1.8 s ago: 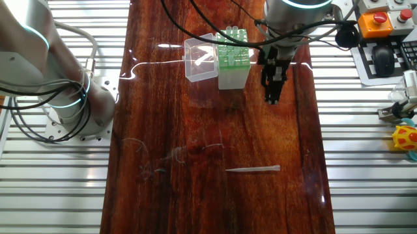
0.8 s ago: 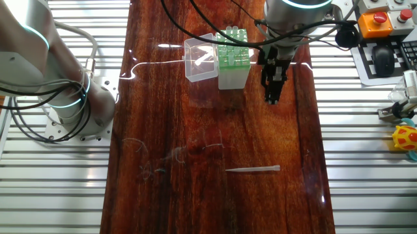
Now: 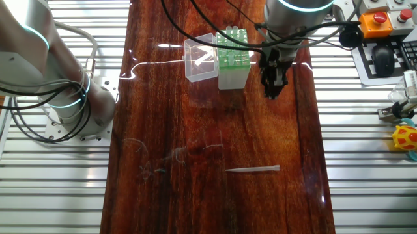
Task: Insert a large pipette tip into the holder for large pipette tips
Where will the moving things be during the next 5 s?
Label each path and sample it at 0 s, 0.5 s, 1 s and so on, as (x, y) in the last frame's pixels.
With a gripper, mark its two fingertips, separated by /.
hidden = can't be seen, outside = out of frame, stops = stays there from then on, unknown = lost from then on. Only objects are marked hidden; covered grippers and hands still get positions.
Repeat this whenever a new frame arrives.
gripper: (264, 75)/(267, 96) (265, 84)/(266, 88) (265, 86)/(265, 86) (265, 86)/(265, 86) (265, 85)/(265, 85) (265, 86)/(265, 86) (265, 85)/(265, 85) (265, 85)/(265, 85) (264, 88)/(264, 88) (282, 115)/(282, 115) (285, 124)/(285, 124)

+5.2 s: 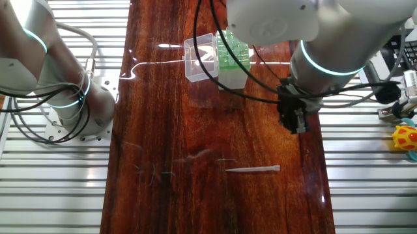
gripper: (282, 123)/(282, 123) (284, 123)/(284, 123) (294, 147)/(294, 147) (300, 166)/(300, 166) (297, 159)/(299, 167) (287, 148)/(290, 163) (288, 150)/(291, 164) (292, 154)/(296, 168) (289, 160)/(292, 174) (287, 161)/(291, 175) (281, 163)/(284, 177)

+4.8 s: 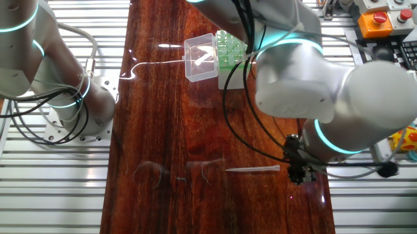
large translucent pipette tip: (254, 169) (254, 169) (254, 169) (254, 169) (255, 168) (259, 165) (274, 153) (284, 146) stops
gripper: (286, 161)/(289, 175) (275, 163)/(278, 176) (275, 167)/(277, 174) (276, 165)/(277, 172) (277, 165)/(278, 172) (284, 164)/(284, 167) (301, 150)/(302, 153) (309, 145)/(309, 148) stops

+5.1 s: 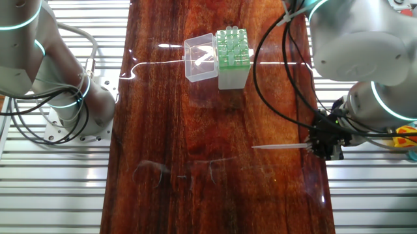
large translucent pipette tip: (282, 146) (282, 146) (275, 153) (267, 149) (261, 146) (262, 141) (265, 122) (270, 113) (276, 105) (276, 98) (278, 94)
gripper: (308, 145)/(309, 148) (308, 145)/(309, 149) (300, 151)/(301, 155) (288, 145)/(288, 148) (287, 144)/(288, 148) (288, 136)/(289, 140) (295, 111)/(296, 115) (305, 100)/(306, 104) (304, 100)/(305, 104) (303, 95)/(304, 98) (306, 90)/(307, 94)

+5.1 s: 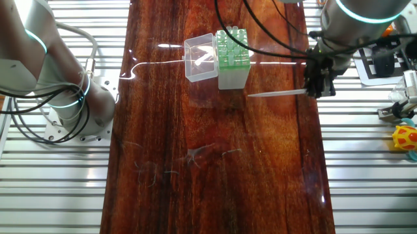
large translucent pipette tip: (279, 94) (279, 97) (280, 86) (281, 80) (282, 78) (283, 76) (284, 72) (287, 56) (287, 54) (288, 51) (288, 49)
gripper: (306, 90)/(307, 94) (305, 90)/(306, 94) (307, 81)/(308, 85) (307, 71)/(308, 74) (308, 70)/(309, 74) (307, 71)/(309, 74) (309, 61)/(310, 65) (313, 49)/(315, 52) (314, 49)/(315, 52) (314, 46)/(315, 49) (313, 45)/(314, 48)

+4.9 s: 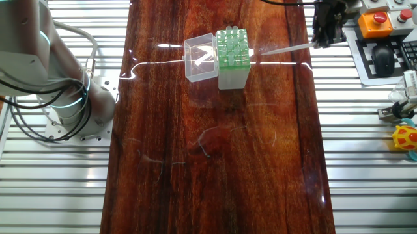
large translucent pipette tip: (288, 49) (287, 49) (287, 49) (287, 49) (283, 49) (281, 50) (279, 50) (277, 51) (275, 51) stops
gripper: (314, 44)/(315, 47) (313, 45)/(314, 48) (312, 44)/(313, 47) (311, 45)/(312, 48) (306, 44)/(307, 47) (305, 44)/(306, 47) (304, 43)/(305, 46) (303, 43)/(304, 46) (299, 45)/(300, 48) stops

